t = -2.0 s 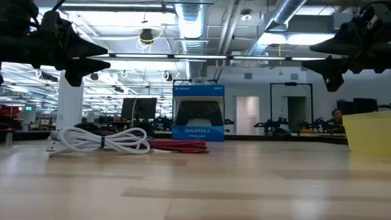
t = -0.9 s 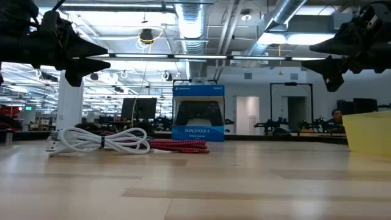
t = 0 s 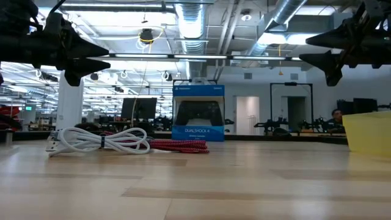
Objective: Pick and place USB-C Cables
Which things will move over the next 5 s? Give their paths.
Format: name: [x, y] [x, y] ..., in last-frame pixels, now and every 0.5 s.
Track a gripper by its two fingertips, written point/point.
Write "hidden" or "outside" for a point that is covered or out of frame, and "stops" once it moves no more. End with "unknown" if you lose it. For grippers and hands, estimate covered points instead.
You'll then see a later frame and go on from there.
robot's left gripper: [109, 66]/[108, 55] [110, 64]/[109, 52] [107, 35]/[104, 20] [109, 38]/[110, 24] [112, 83]/[114, 73] [97, 121]/[93, 115] [108, 117]/[107, 113] [102, 126]/[102, 121] [105, 123]/[106, 120] [110, 118]/[111, 117] [114, 111]/[115, 109]
robot's right gripper: [306, 42]/[300, 58] [303, 39]/[300, 55] [313, 4]/[309, 20] [289, 14]/[292, 25] [263, 62]/[268, 68] [260, 72]/[265, 77] [258, 69]/[262, 74] [251, 60]/[256, 67] [251, 60]/[256, 67] [250, 58]/[256, 66] [250, 56]/[256, 66]

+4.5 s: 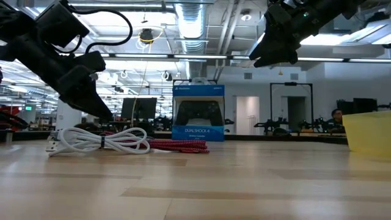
black coiled cable: [122, 139] [122, 139] [122, 139] [122, 139] [122, 139] [122, 139] [122, 139] [122, 139] [124, 137] [131, 125] hidden
robot's left gripper: [110, 118]/[111, 117] [114, 111]/[115, 109] [113, 112]/[115, 109] [118, 107]/[120, 103] [122, 137]/[126, 138] [127, 135]/[131, 135] [124, 139]/[126, 139] [120, 151]/[122, 153] [123, 148]/[123, 148] [131, 112]/[131, 112] [155, 26]/[155, 25]
robot's right gripper: [250, 58]/[256, 66] [250, 56]/[256, 66] [242, 56]/[248, 66] [233, 68]/[239, 78] [232, 67]/[238, 76] [232, 66]/[238, 76] [232, 66]/[238, 76] [232, 66]/[238, 76] [231, 66]/[238, 76] [231, 57]/[236, 69] outside/[261, 4]

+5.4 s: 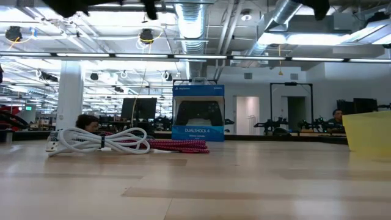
robot's left gripper: outside outside outside outside outside outside outside outside [268, 27]/[273, 15] [246, 56]/[250, 44] [221, 50]/[222, 39]
robot's right gripper: outside outside outside/[282, 1] outside outside outside outside outside outside [298, 2]/[298, 6] [353, 61]/[356, 64]

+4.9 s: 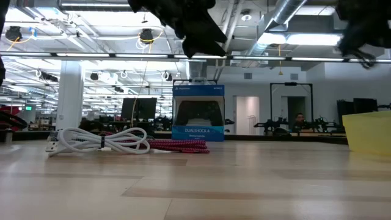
black coiled cable: [359, 53] [368, 74] [378, 95] [386, 112] hidden hidden hidden hidden hidden hidden hidden
robot's left gripper: [223, 53]/[224, 41] [219, 47]/[220, 36] [219, 47]/[220, 36] [219, 47]/[220, 36] [219, 47]/[220, 36] [219, 47]/[220, 36] [217, 49]/[218, 39] [184, 8]/outside [121, 24]/[114, 9] [123, 94]/[119, 84] [96, 113]/[80, 101]
robot's right gripper: [339, 49]/[342, 53] outside outside outside outside outside outside [363, 79]/[377, 79] [305, 31]/[312, 39] [297, 30]/[304, 37] [297, 30]/[303, 38]

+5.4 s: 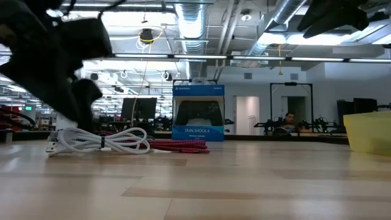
white coiled cable: [98, 142] [93, 143] [92, 142] [120, 87] [152, 35] [176, 18] [197, 15] [219, 32] [221, 32] [221, 33] [233, 37]
robot's left gripper: [91, 131]/[75, 121] [73, 147]/[64, 142] [67, 146]/[67, 146] [100, 93]/[100, 93] [148, 30]/[148, 30] [175, 20]/[175, 20] [193, 21]/[193, 21] [212, 45]/[212, 45] [215, 43]/[215, 43] [216, 44]/[216, 44] [216, 60]/[216, 51]
robot's right gripper: [297, 30]/[303, 37] [297, 30]/[303, 37] [297, 30]/[303, 37] [297, 30]/[303, 37] [292, 54]/[298, 59] [252, 28]/[252, 38] [243, 20]/[243, 38] [226, 28]/[227, 46] [212, 30]/[215, 46] [213, 40]/[214, 42] [218, 43]/[219, 44]

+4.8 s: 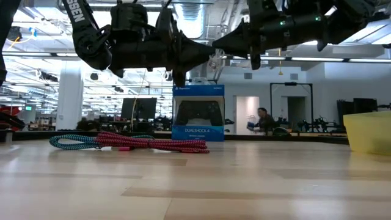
white coiled cable: [223, 38] [249, 35] [333, 60] [358, 84] [382, 108] hidden hidden hidden hidden hidden hidden
robot's left gripper: [216, 55]/[216, 52] [215, 70]/[215, 57] [214, 75]/[215, 62] [214, 80]/[215, 66] [213, 81]/[215, 68] [213, 82]/[215, 68] [213, 82]/[215, 68] [212, 73]/[210, 57] [174, 66]/[172, 53] [125, 97]/[120, 89] [97, 125]/[93, 123]
robot's right gripper: [215, 45]/[215, 46] [238, 41]/[238, 41] [316, 60]/[317, 61] [384, 82]/[386, 82] outside outside outside outside [349, 67]/[360, 72] [287, 31]/[292, 42] [275, 48]/[282, 56]

